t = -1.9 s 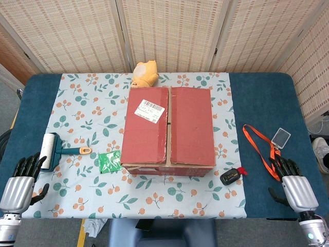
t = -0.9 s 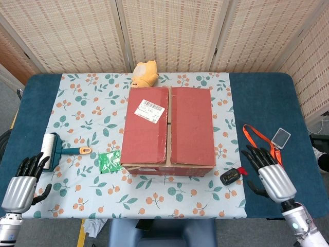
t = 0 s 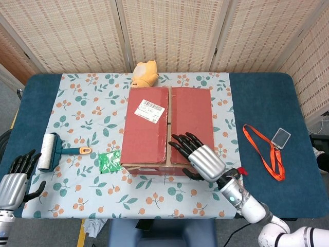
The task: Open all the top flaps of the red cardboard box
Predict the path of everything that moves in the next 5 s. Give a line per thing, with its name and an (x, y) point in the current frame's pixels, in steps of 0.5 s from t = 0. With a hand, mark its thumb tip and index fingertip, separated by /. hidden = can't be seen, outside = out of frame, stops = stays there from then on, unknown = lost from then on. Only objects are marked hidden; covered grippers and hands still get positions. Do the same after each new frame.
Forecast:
red cardboard box: (169, 131) (169, 131) (170, 131) (177, 129) (175, 131) (174, 131) (174, 131) (174, 131) (174, 131) (175, 130) (174, 128)
left robot hand: (44, 181)/(41, 153) (40, 181)/(34, 153) (38, 181)/(33, 153) (41, 183)/(37, 155) (53, 184)/(51, 156) (82, 178)/(83, 149) (114, 172)/(117, 140) (134, 165)/(139, 136) (143, 163)/(146, 134) (146, 161)/(151, 134) (143, 155)/(146, 127)
right robot hand: (183, 169)/(169, 143) (171, 165)/(155, 139) (178, 159)/(165, 133) (222, 159)/(220, 129) (264, 179)/(272, 148) (275, 181)/(282, 150) (297, 176)/(306, 145) (313, 177)/(324, 145) (314, 178)/(326, 146) (315, 179)/(326, 147) (309, 180)/(322, 149)

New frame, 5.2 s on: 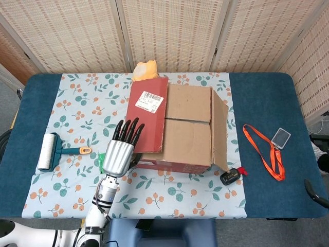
red cardboard box: (174, 127) (173, 126) (169, 126) (166, 127) (166, 127) (166, 127) (166, 127) (166, 127) (166, 127) (166, 122) (167, 118)
left robot hand: (141, 152)/(143, 124) (129, 146)/(129, 117) (113, 138)/(109, 110) (94, 139)/(88, 111) (76, 152)/(69, 123) (60, 155)/(51, 126) (48, 153)/(36, 124) (44, 151)/(30, 123) (41, 149)/(27, 120) (35, 143)/(20, 114) (30, 139)/(14, 110)
right robot hand: (306, 180)/(320, 149) (305, 181)/(319, 150) (302, 181)/(317, 150) (294, 180)/(307, 147) (268, 166)/(272, 133) (226, 141)/(221, 111) (197, 126)/(189, 100) (192, 121)/(183, 95) (192, 110)/(185, 79) (198, 85)/(196, 53) (200, 74)/(200, 44)

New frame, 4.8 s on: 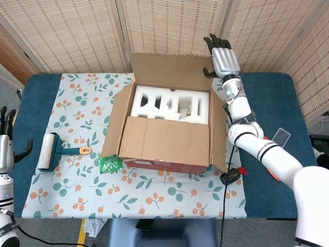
red cardboard box: (167, 117) (167, 120) (167, 121) (167, 121) (167, 121) (167, 121) (167, 121) (167, 121) (166, 125) (166, 132) (166, 132)
left robot hand: (30, 138)/(14, 110) (30, 140)/(14, 110) (32, 142)/(16, 112) (30, 143)/(15, 113) (28, 143)/(12, 114) (31, 143)/(15, 114) (39, 143)/(25, 114) (47, 142)/(34, 114) (52, 142)/(41, 114) (53, 144)/(42, 115) (50, 148)/(39, 119)
right robot hand: (204, 69)/(204, 38) (195, 79)/(194, 50) (194, 112)/(191, 83) (193, 121)/(192, 94) (191, 127)/(188, 102) (192, 128)/(187, 101) (189, 131)/(181, 100) (188, 151)/(175, 116) (188, 171)/(172, 135) (198, 174)/(183, 139) (229, 168)/(217, 138)

